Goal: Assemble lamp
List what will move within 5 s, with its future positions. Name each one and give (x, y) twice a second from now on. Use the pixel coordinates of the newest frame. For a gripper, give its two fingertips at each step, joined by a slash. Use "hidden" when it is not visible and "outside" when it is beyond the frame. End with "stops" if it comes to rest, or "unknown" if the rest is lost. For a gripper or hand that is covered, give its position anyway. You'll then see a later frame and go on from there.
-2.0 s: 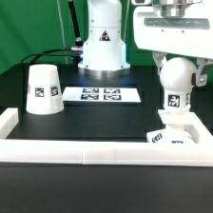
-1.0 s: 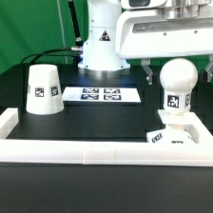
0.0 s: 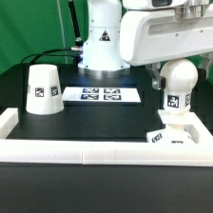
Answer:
gripper: (163, 88)/(197, 80) (167, 87)/(192, 80) (165, 87)/(194, 81) (160, 86)/(196, 84) (162, 83)/(196, 86) (167, 82)/(194, 88) (168, 82)/(196, 89) (163, 84)/(203, 87) (162, 85)/(206, 84) (162, 87)/(202, 82) (163, 89)/(195, 81)

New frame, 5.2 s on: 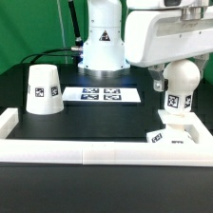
gripper: (165, 89)/(192, 81) (168, 89)/(190, 82) (162, 88)/(194, 83) (160, 86)/(196, 85) (163, 84)/(196, 88) (167, 83)/(193, 89) (166, 83)/(198, 90) (160, 86)/(203, 87) (162, 88)/(204, 85) (163, 90)/(198, 83) (168, 91)/(190, 83)

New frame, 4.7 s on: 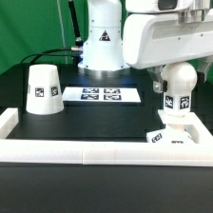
gripper: (164, 91)/(196, 83) (168, 91)/(190, 83) (165, 90)/(192, 84) (161, 88)/(197, 86) (163, 86)/(197, 90) (168, 85)/(196, 91) (164, 85)/(201, 91) (160, 88)/(204, 88) (162, 90)/(202, 85) (166, 91)/(197, 84) (168, 92)/(187, 84)

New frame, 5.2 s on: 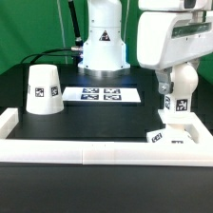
gripper: (168, 92)/(187, 84) (169, 91)/(187, 85) (163, 90)/(194, 86) (161, 87)/(197, 89) (162, 85)/(196, 90) (166, 84)/(194, 91) (162, 85)/(201, 91) (160, 87)/(204, 88) (162, 89)/(201, 86) (164, 91)/(195, 84) (167, 93)/(186, 84)

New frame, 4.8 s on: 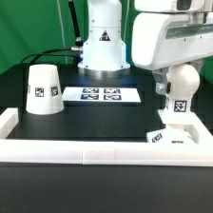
white lamp bulb: (180, 90) (180, 90) (179, 90) (179, 89) (178, 89) (177, 89) (176, 89) (175, 88) (174, 88) (174, 88) (170, 88)
white lamp base: (174, 132) (174, 132) (174, 132) (174, 132) (174, 132) (173, 132) (172, 132) (170, 131) (170, 131) (170, 131) (166, 132)
white conical lamp shade: (44, 91) (44, 91) (44, 91) (44, 91) (44, 91) (44, 91) (44, 91) (44, 91) (44, 91) (44, 91) (38, 91)
gripper: (166, 92)/(191, 84) (169, 92)/(183, 85) (168, 92)/(184, 85) (163, 90)/(192, 86) (160, 88)/(195, 88) (161, 85)/(195, 89) (165, 84)/(194, 91) (166, 83)/(191, 91) (161, 71)/(197, 77) (148, 44)/(185, 46) (122, 36)/(155, 35)

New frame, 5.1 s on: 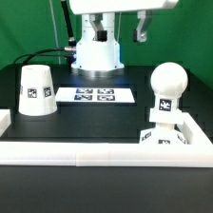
gripper: (112, 40)/(144, 40) (108, 42)/(140, 42) (106, 47)/(136, 47) (88, 53)/(112, 55) (86, 53)/(111, 55) (65, 58)/(89, 60) (58, 59)/(83, 62) (49, 64)/(75, 66) (40, 70)/(67, 73) (43, 74)/(69, 77) (54, 75)/(56, 76)

